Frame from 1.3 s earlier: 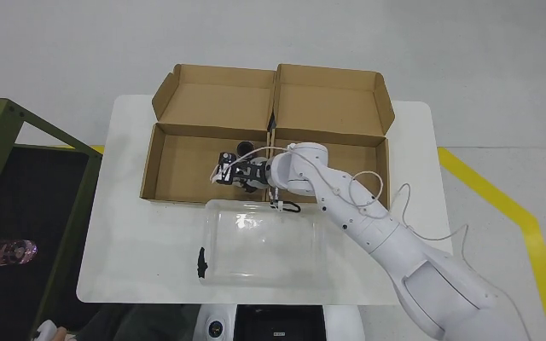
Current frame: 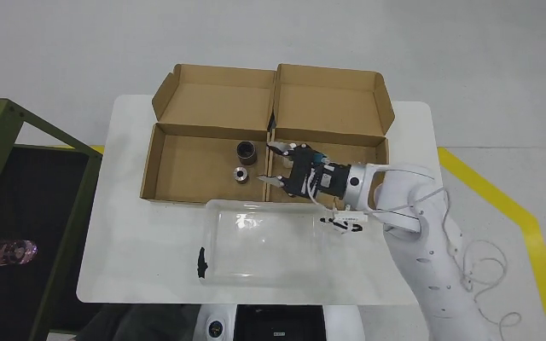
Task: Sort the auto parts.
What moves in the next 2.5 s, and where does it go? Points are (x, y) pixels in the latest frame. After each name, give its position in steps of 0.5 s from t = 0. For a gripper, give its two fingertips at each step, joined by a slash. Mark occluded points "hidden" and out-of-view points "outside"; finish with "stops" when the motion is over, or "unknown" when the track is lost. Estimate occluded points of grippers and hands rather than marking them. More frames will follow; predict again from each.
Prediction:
robot's right gripper: (259, 179)/(268, 146) (311, 171)/(332, 135) (344, 178)/(378, 141) (363, 194)/(405, 159) (374, 206)/(420, 172) (375, 208)/(421, 173)

